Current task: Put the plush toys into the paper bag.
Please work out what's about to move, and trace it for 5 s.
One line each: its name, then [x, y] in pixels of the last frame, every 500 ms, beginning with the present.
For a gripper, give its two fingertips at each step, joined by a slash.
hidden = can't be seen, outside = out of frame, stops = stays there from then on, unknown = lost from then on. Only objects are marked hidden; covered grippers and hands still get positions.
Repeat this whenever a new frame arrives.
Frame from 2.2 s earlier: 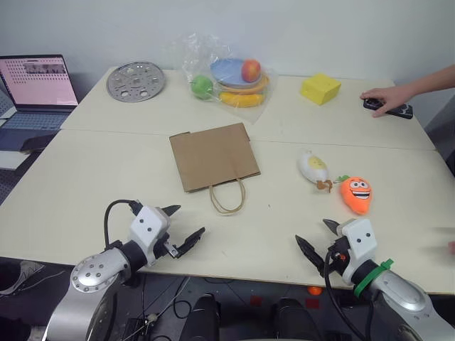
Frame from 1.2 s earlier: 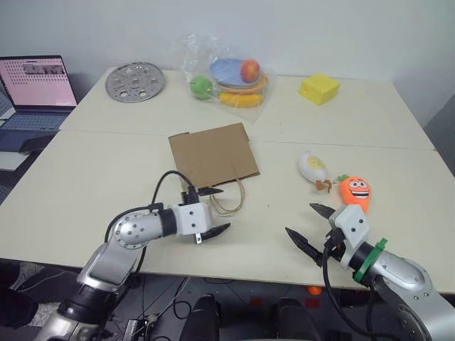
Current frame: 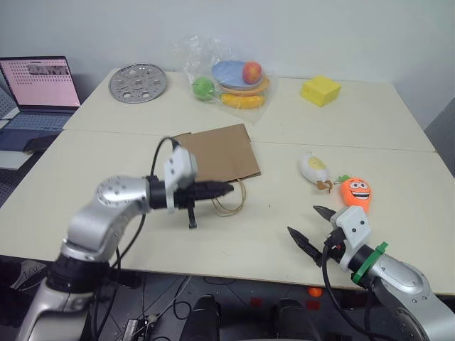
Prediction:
brown paper bag: [215, 158] [215, 158] [215, 158] [215, 158] [215, 158] [216, 158] [218, 159] [219, 160] [217, 162] [210, 153] [204, 143]
left gripper: [233, 187]/[233, 189] [235, 195]/[237, 206] [235, 204]/[236, 221] [234, 198]/[234, 211] [232, 191]/[233, 197] [232, 175]/[232, 178] [232, 156]/[233, 159] [234, 152]/[234, 155] [229, 139]/[229, 142] [198, 78]/[199, 81] [175, 34]/[177, 37]
right gripper: [313, 206]/[287, 227] [310, 206]/[285, 226] [310, 207]/[284, 226] [310, 206]/[284, 226] [310, 206]/[284, 225] [295, 194]/[273, 211] [258, 177]/[248, 186] [228, 177]/[226, 180] [218, 176]/[216, 179] [223, 175]/[221, 178] [228, 175]/[226, 178]

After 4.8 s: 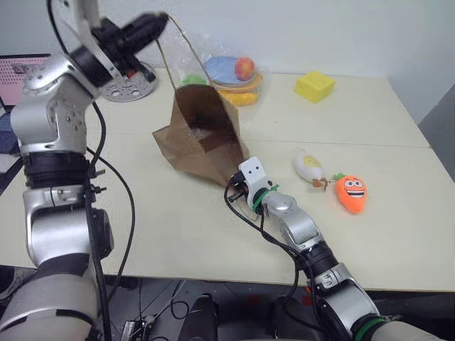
brown paper bag: [203, 139] [205, 151] [205, 151] [204, 149] [204, 149] [204, 148] [203, 149] [204, 151] [205, 153] [208, 153] [210, 154]
white duck plush toy: [310, 168] [310, 168] [309, 168] [306, 167] [301, 167] [292, 166] [252, 162] [225, 161] [214, 161] [213, 165] [211, 168]
left gripper: [166, 15]/[168, 18] [189, 62]/[191, 65] [202, 86]/[204, 89] [207, 95]/[208, 97] [206, 95]/[207, 98] [206, 95]/[206, 98] [213, 99]/[214, 101] [219, 102]/[220, 105] [221, 103]/[222, 106] [219, 106]/[220, 109] [217, 109]/[218, 112]
right gripper: [224, 175]/[222, 178] [235, 174]/[233, 177] [274, 155]/[258, 165] [304, 152]/[280, 168] [303, 157]/[285, 170] [298, 159]/[289, 165] [259, 155]/[253, 161] [228, 150]/[222, 156] [235, 151]/[225, 159] [266, 152]/[249, 165] [297, 153]/[272, 170]

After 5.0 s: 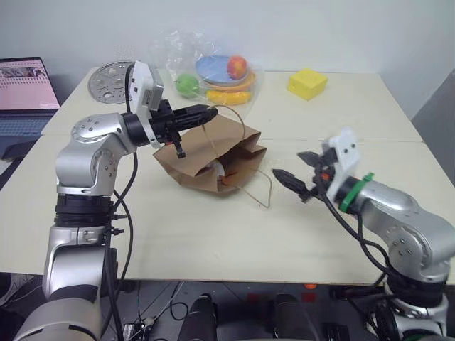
brown paper bag: [210, 154] [213, 153] [213, 153] [211, 153] [211, 154] [210, 154] [210, 155] [209, 155] [210, 155] [210, 153] [225, 167]
white duck plush toy: [211, 168] [213, 167] [213, 167] [212, 168] [212, 168] [211, 168] [211, 168] [210, 168] [210, 168] [212, 167] [223, 175]
orange carrot plush toy: [348, 191] [355, 189] [356, 188] [317, 163] [276, 158] [234, 154] [229, 160] [227, 161] [227, 161] [230, 159] [238, 157]
left gripper: [217, 109]/[218, 112] [217, 108]/[218, 111] [216, 107]/[217, 110] [215, 107]/[216, 110] [218, 108]/[219, 111] [220, 109]/[221, 112] [222, 108]/[222, 111] [221, 109]/[222, 112] [221, 109]/[222, 112] [219, 110]/[220, 113] [214, 95]/[216, 98]
right gripper: [297, 153]/[272, 170] [363, 182]/[335, 195] [358, 188]/[346, 194] [326, 159]/[316, 166] [282, 153]/[274, 159] [238, 147]/[232, 153] [244, 143]/[228, 158] [274, 160]/[252, 179] [272, 183]/[255, 204] [263, 181]/[261, 184] [257, 139]/[255, 141]

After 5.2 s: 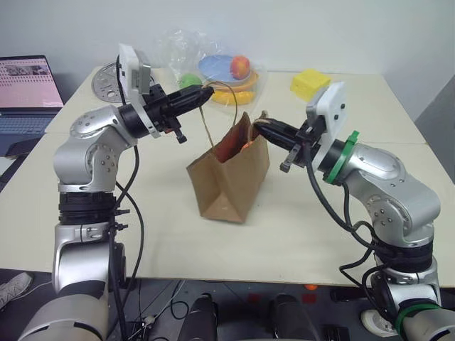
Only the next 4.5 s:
brown paper bag: [230, 173] [232, 180] [232, 178] [236, 178] [236, 170] [234, 161] [239, 156] [246, 163] [254, 170] [256, 174]
white duck plush toy: [227, 178] [229, 185] [231, 186] [234, 184] [233, 178] [229, 170] [232, 166] [239, 172] [246, 178] [248, 182]
orange carrot plush toy: [242, 156] [245, 163] [248, 164] [252, 164] [250, 157] [246, 149] [246, 144] [254, 151] [261, 158] [264, 163]
left gripper: [213, 89]/[214, 92] [220, 115]/[222, 118] [189, 128]/[210, 148] [204, 166]/[231, 191] [209, 170]/[228, 187] [208, 164]/[217, 172] [212, 151]/[213, 156] [216, 143]/[218, 156] [221, 135]/[222, 156] [210, 124]/[212, 153]
right gripper: [255, 121]/[253, 124] [245, 141]/[244, 144] [261, 136]/[249, 168] [258, 132]/[252, 177] [261, 125]/[253, 169] [266, 117]/[254, 159] [282, 104]/[267, 144] [300, 117]/[286, 153] [318, 129]/[304, 161] [332, 136]/[318, 166]

